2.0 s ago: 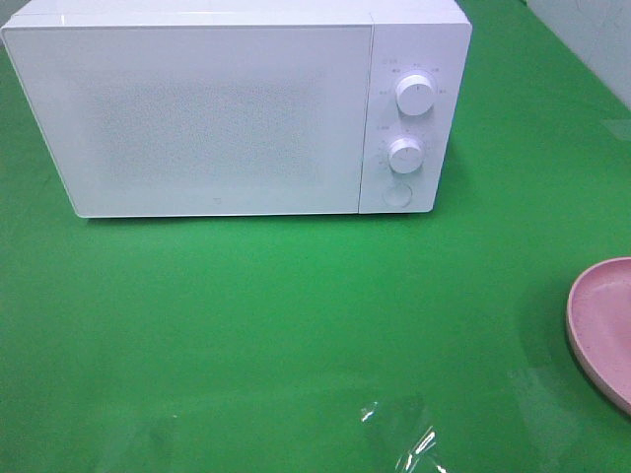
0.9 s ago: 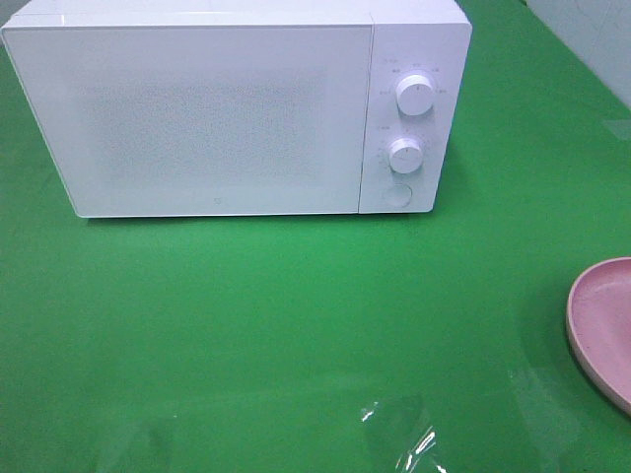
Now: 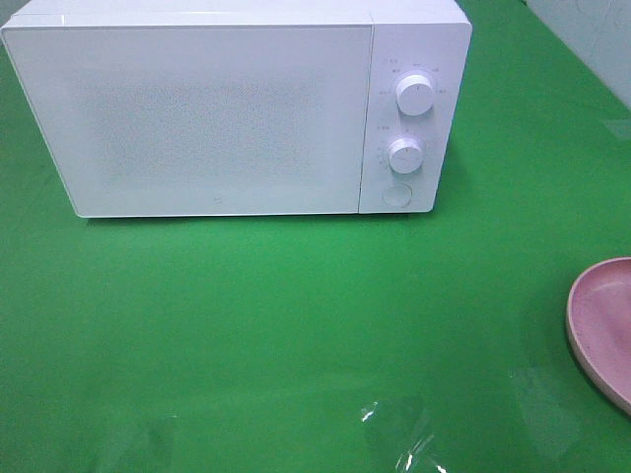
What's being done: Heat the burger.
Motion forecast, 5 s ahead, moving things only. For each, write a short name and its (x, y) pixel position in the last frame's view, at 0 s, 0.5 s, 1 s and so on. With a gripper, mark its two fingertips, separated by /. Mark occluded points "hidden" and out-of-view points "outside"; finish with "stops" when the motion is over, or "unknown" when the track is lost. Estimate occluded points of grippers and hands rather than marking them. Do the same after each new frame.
black robot gripper: outside (597, 94)/(603, 94) (558, 122)/(566, 122) (489, 167)/(497, 167) (434, 186)/(442, 186) (417, 195)/(424, 196) (436, 203)/(438, 208) (427, 221)/(429, 226) (411, 210)/(413, 216) (400, 199)/(402, 204) (397, 193)/(399, 198)

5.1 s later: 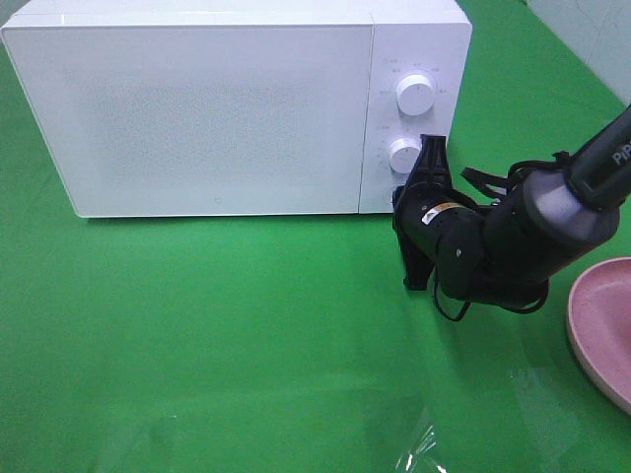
white microwave door: (199, 118) (199, 118) (199, 118) (198, 121) (194, 145) (156, 189) (147, 196) (142, 199) stops
black robot gripper: (396, 192)/(398, 197) (395, 190)/(397, 195) (395, 189)/(397, 194) (395, 189)/(397, 194) (391, 187)/(393, 192) (390, 187)/(392, 192) (390, 188)/(392, 193) (394, 200)/(396, 205) (404, 232)/(409, 237) (415, 264)/(421, 268) (441, 299)/(464, 299)

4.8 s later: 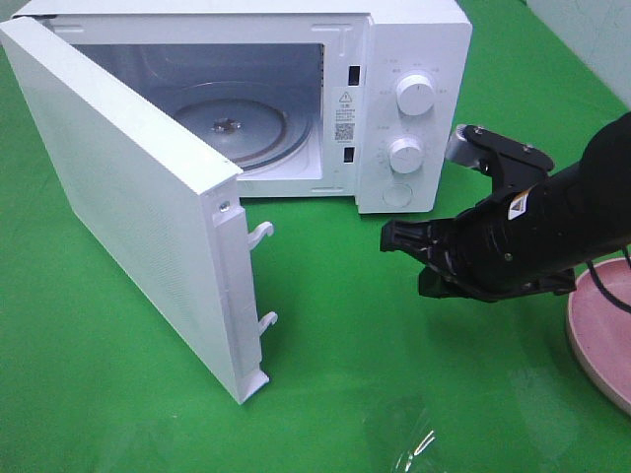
pink plate: (629, 340) (629, 340) (629, 340) (629, 340) (629, 340) (629, 340) (629, 340) (629, 340) (629, 335) (629, 324) hidden
black robot gripper: (422, 286)/(429, 290) (479, 325)/(534, 317) (535, 336)/(592, 322) (548, 332)/(597, 316) (536, 349)/(622, 334) (536, 360)/(621, 347) (559, 359)/(599, 351) (573, 361)/(597, 352) (590, 361)/(608, 351) (603, 350)/(622, 340) (626, 352)/(629, 337)

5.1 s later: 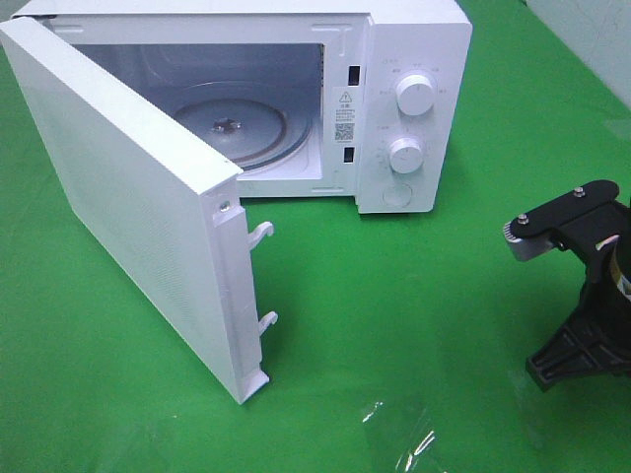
pink plate: hidden hidden (629, 325) (614, 300) (566, 261) (508, 237) (447, 234) (402, 245) (392, 248) (363, 239) (351, 214)
burger: hidden hidden hidden (602, 228) (559, 206) (488, 185) (412, 188) (358, 201) (347, 208) (320, 204) (313, 178)
black robot gripper: (629, 353)/(629, 337) (629, 364)/(629, 347) (629, 375)/(629, 358) (616, 359)/(618, 341) (575, 326)/(578, 309) (529, 307)/(532, 291) (488, 304)/(489, 287) (462, 304)/(463, 289) (469, 296)/(470, 281) (451, 277)/(452, 262) (435, 247)/(436, 232)

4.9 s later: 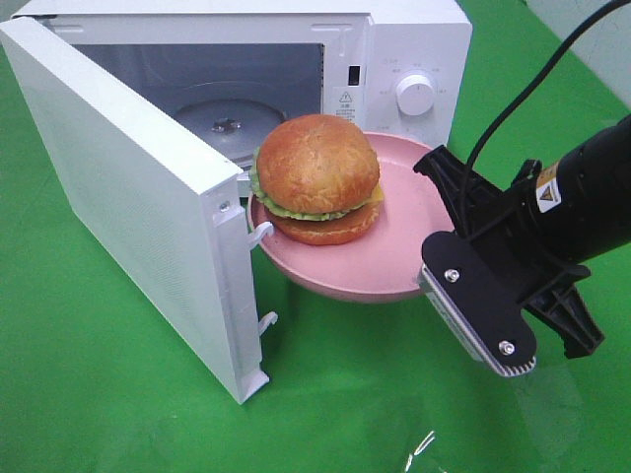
pink plate: (355, 217) (333, 205) (299, 189) (277, 184) (252, 171) (241, 146) (240, 131) (239, 123) stops
burger: (317, 179) (297, 171) (261, 155) (236, 152) (213, 138) (200, 114) (203, 100) (206, 90) (207, 88) (210, 90) (213, 91)
black robot gripper: (442, 250)/(443, 236) (410, 235)/(411, 220) (367, 212)/(368, 198) (340, 201)/(341, 188) (307, 187)/(308, 174) (285, 171)/(286, 159) (271, 162)/(272, 149) (261, 157)/(262, 144) (255, 155)/(256, 142) (253, 156)/(254, 139) (250, 161)/(253, 129)

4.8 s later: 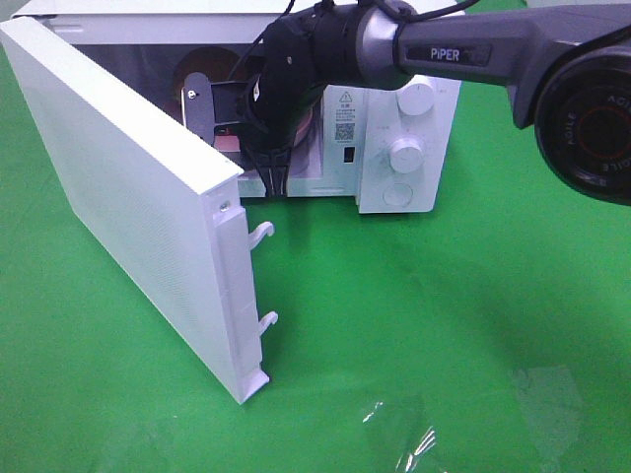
black robot gripper: (250, 159)/(252, 135) (250, 165)/(254, 120) (260, 178)/(264, 113) (284, 198)/(289, 124) (316, 224)/(322, 143) (352, 236)/(369, 159) (407, 265)/(463, 157) (501, 341)/(583, 199) outside outside outside

